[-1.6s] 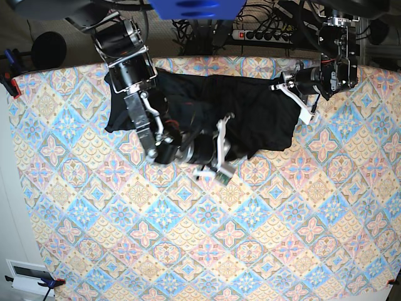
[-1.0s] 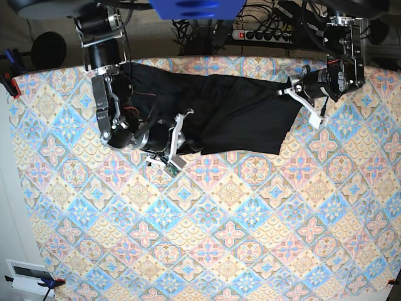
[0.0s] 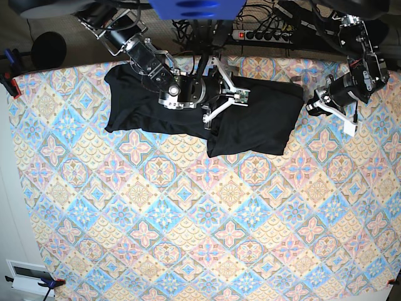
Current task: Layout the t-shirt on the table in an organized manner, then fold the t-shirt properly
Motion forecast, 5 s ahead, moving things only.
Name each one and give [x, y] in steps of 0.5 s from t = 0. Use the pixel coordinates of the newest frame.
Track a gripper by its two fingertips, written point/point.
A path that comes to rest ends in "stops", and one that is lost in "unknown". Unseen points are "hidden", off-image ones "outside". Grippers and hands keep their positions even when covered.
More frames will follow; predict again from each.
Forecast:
robot's left gripper: [309, 113]/[308, 113] [305, 114]/[304, 114] [310, 120]/[310, 120] [311, 133]/[311, 133] [291, 143]/[290, 143] [275, 128]/[275, 128] [296, 126]/[295, 127] [291, 135]/[291, 135] stops
robot's right gripper: [232, 87]/[230, 96] [235, 94]/[233, 103] [236, 118]/[232, 127] [244, 114]/[240, 122] [220, 101]/[216, 109] [214, 117]/[209, 125] [124, 125]/[116, 129] [114, 105]/[102, 110] [123, 101]/[113, 104] [128, 101]/[118, 104] [129, 101]/[120, 103]

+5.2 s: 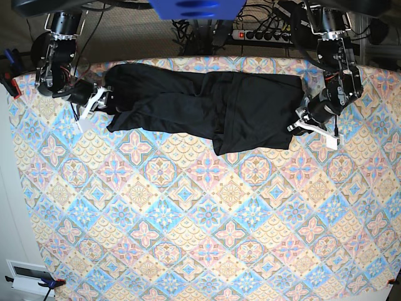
black t-shirt: [206, 108] [209, 108] [212, 108] [205, 114] [191, 122] [190, 126] [198, 126] [210, 125] [221, 124] stops
robot's left gripper: [293, 134]/[293, 134] [295, 134]/[294, 134] [295, 135]/[294, 135] [295, 136]/[294, 136] [295, 136]/[294, 136] [294, 135]/[294, 135] [289, 133]/[289, 133] [287, 130]/[287, 130] [285, 129]/[285, 130] [285, 126]/[285, 126] [285, 125]/[285, 125]
robot's right gripper: [132, 101]/[123, 103] [149, 98]/[140, 101] [155, 95]/[151, 96] [146, 108]/[145, 109] [115, 140]/[113, 141] [114, 156]/[113, 156] [191, 158]/[190, 159] [224, 149]/[222, 150] [250, 122]/[248, 124] [243, 145]/[237, 153] [214, 179]/[207, 184]

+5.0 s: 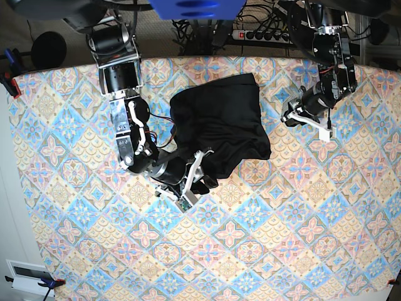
robot's left gripper: [285, 125]/[285, 125] [285, 123]/[285, 124] [286, 124]/[285, 125] [286, 124]/[285, 125] [286, 124]/[285, 124] [286, 124]/[286, 125] [286, 125]/[286, 125] [286, 125]/[286, 125] [292, 136]/[292, 137] [264, 153]/[262, 154] [253, 135]/[244, 137]
robot's right gripper: [214, 179]/[207, 184] [202, 185]/[190, 194] [208, 162]/[197, 171] [209, 164]/[202, 171] [214, 176]/[214, 176] [194, 138]/[194, 138] [202, 79]/[202, 79] [229, 82]/[228, 83] [232, 84]/[228, 91] [221, 98]/[216, 104] [216, 103]/[211, 109]

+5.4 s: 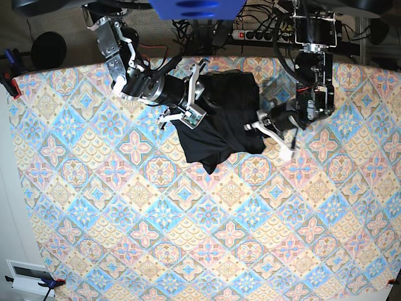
black t-shirt: [219, 118] [231, 116] [233, 114] [232, 114] [231, 114] [230, 114] [229, 114] [228, 114] [227, 113] [225, 114] [223, 115]
robot's left gripper: [251, 135]/[250, 135] [272, 137]/[271, 137] [269, 129]/[259, 132] [274, 130]/[265, 134] [272, 130]/[263, 134] [254, 119]/[245, 120] [203, 84]/[196, 82] [217, 85]/[211, 83] [246, 99]/[241, 100] stops
robot's right gripper: [216, 103]/[211, 109] [214, 100]/[209, 106] [208, 117]/[201, 126] [197, 117]/[190, 126] [190, 87]/[187, 93] [187, 90]/[183, 96] [179, 127]/[176, 133] [209, 149]/[206, 156] [235, 144]/[232, 154] [216, 146]/[213, 156] [207, 179]/[207, 179]

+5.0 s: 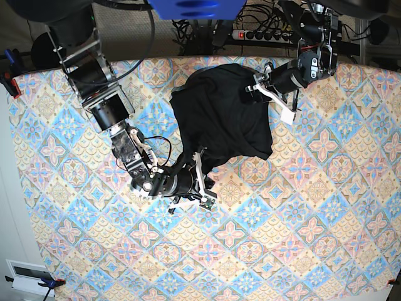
black t-shirt: [223, 115] [223, 115] [223, 115] [223, 115] [219, 121] [217, 123] [217, 123] [217, 124] [214, 130] [211, 141] [212, 149]
robot's left gripper: [247, 101]/[241, 101] [247, 101]/[242, 102] [247, 105]/[241, 106] [247, 105]/[241, 106] [247, 105]/[241, 106] [247, 105]/[241, 106] [256, 111]/[251, 112] [226, 83]/[226, 83] [235, 103]/[234, 103] [243, 140]/[243, 140] [266, 169]/[266, 169]
robot's right gripper: [207, 179]/[207, 179] [199, 177]/[194, 187] [207, 153]/[203, 164] [203, 151]/[201, 156] [194, 168]/[194, 169] [192, 171]/[191, 173] [194, 177]/[189, 185] [211, 179]/[210, 180] [195, 172]/[194, 173] [163, 147]/[163, 148] [146, 154]/[145, 154]

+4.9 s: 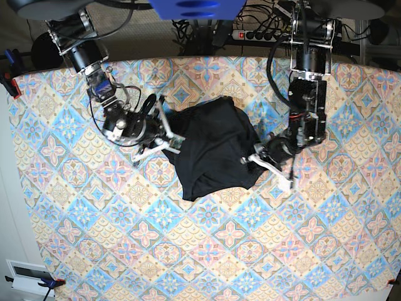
black t-shirt: [212, 149] [208, 151] [204, 154] [200, 156] [200, 157] [200, 157] [199, 157] [199, 158] [169, 163] [151, 167] [145, 169]
robot's left gripper: [250, 170]/[250, 170] [263, 136]/[262, 136] [241, 145]/[241, 145] [223, 165]/[223, 166] [281, 148]/[281, 148] [308, 134]/[307, 135] [305, 136]/[305, 136] [305, 135]/[305, 135] [305, 140]/[305, 140] [298, 138]/[297, 139] [284, 134]/[284, 134]
robot's right gripper: [162, 139]/[162, 139] [147, 159]/[147, 159] [160, 147]/[160, 147] [161, 139]/[161, 139] [187, 139]/[187, 139] [217, 143]/[216, 143] [249, 142]/[249, 142] [235, 130]/[235, 130] [192, 132]/[192, 132] [169, 135]/[169, 135] [161, 139]/[161, 139]

